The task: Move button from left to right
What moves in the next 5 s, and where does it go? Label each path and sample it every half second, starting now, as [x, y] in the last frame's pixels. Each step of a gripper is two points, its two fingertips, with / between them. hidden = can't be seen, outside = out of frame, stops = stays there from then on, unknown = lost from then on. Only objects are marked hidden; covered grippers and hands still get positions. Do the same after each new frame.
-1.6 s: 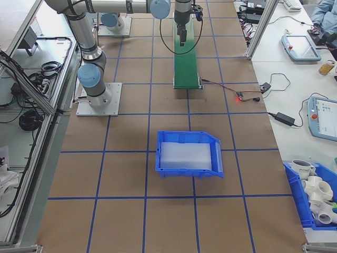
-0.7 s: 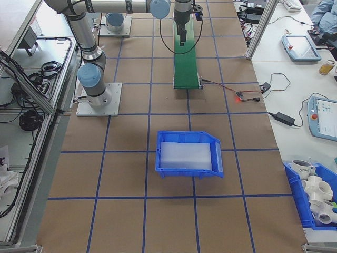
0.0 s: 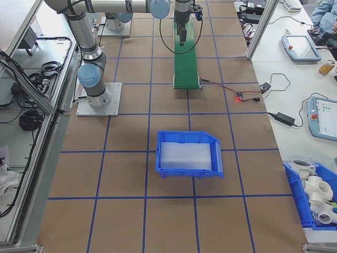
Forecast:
robot's left gripper: outside outside outside outside/[182, 0] [181, 0]/[181, 0] outside outside outside outside [194, 1]/[194, 1] [192, 6]/[192, 6]
robot's right gripper: [180, 35]/[182, 46] [179, 34]/[182, 45] [179, 34]/[181, 45] [179, 34]/[181, 45] [179, 35]/[182, 45] [179, 35]/[182, 46] [180, 36]/[182, 46] [179, 36]/[182, 46] [178, 36]/[180, 47] [179, 36]/[182, 47] [187, 37]/[189, 47]

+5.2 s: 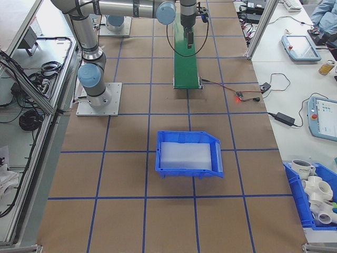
robot's left gripper: [190, 9]/[190, 9] [187, 9]/[186, 14] [187, 7]/[186, 12] [182, 1]/[182, 7] outside outside outside outside outside/[182, 1] stops
robot's right gripper: [187, 37]/[189, 48] [186, 38]/[189, 48] [186, 38]/[189, 48] [187, 38]/[189, 48] [187, 38]/[190, 49] [188, 44]/[189, 55] [188, 51]/[188, 62] stops

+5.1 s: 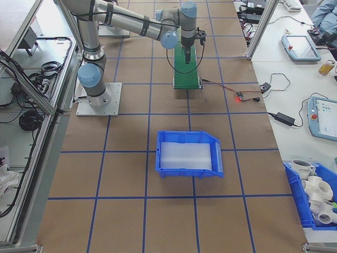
small push button with orange and green ends: hidden hidden hidden [184, 57] [185, 62] [185, 67] [186, 71] [194, 78] [200, 92] [198, 121] [190, 148]
robot's right gripper: [187, 53]/[188, 63] [188, 52]/[187, 63] [188, 51]/[186, 61] [187, 49]/[186, 60] [186, 52]/[185, 62] [188, 65]/[187, 70] [188, 73]/[188, 76] [196, 74]/[197, 78] [205, 91]/[206, 96] [201, 120]/[203, 126] [192, 147]/[196, 154]

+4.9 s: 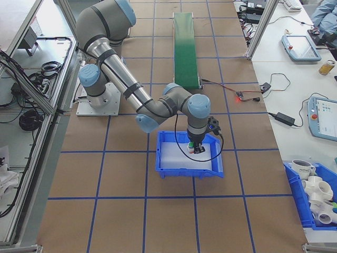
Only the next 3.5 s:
small push button with orange and green ends: [191, 148] [183, 151] [175, 154] stops
robot's right gripper: [193, 145]/[197, 152] [188, 150]/[194, 162] [187, 149]/[194, 164] [187, 147]/[195, 162] [189, 125]/[195, 140] [190, 73]/[193, 86] [190, 35]/[190, 46] [182, 25]/[183, 35]

